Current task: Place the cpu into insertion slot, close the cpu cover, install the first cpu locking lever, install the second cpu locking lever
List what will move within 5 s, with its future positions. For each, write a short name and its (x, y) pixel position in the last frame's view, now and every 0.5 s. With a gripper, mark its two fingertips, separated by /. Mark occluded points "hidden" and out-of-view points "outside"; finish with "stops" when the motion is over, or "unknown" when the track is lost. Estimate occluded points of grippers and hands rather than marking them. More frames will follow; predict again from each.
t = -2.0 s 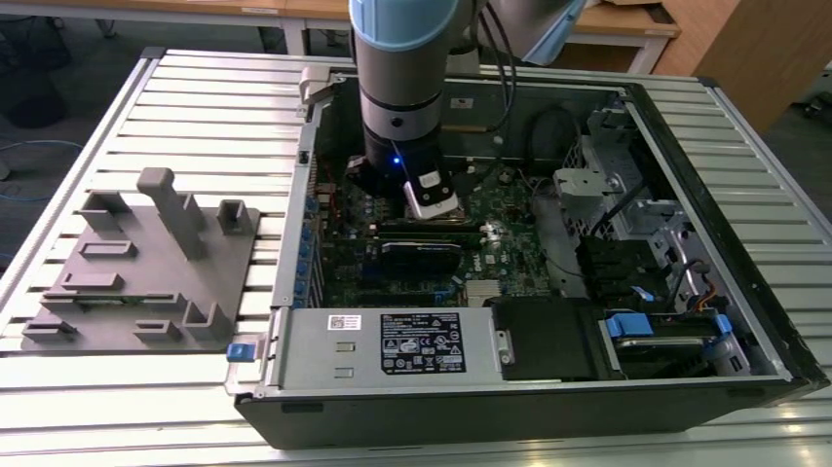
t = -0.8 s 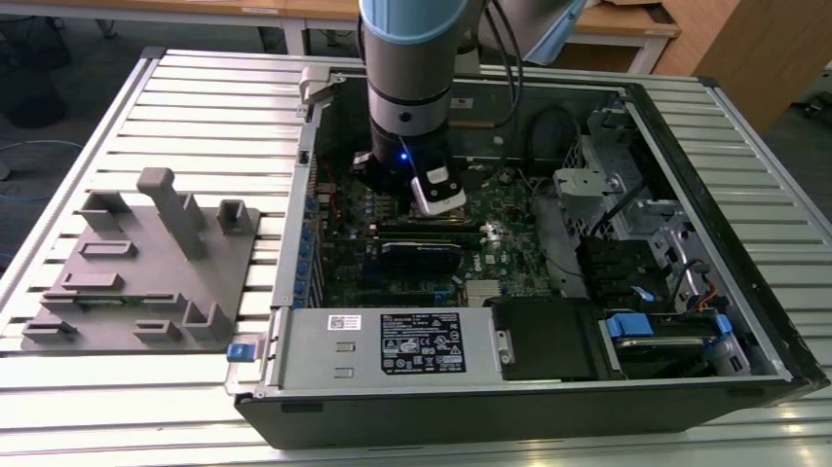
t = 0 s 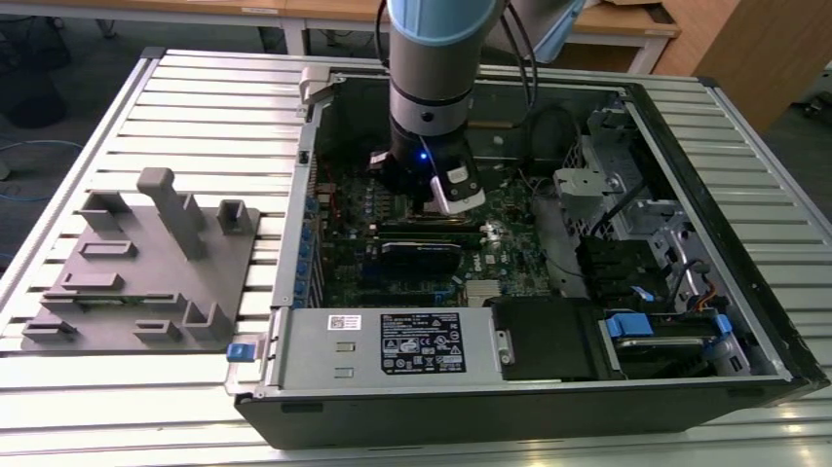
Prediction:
gripper: (420, 216)/(419, 216) (420, 212)/(420, 212) (421, 208)/(420, 208) (423, 206)/(423, 206) (430, 205)/(429, 205) stops

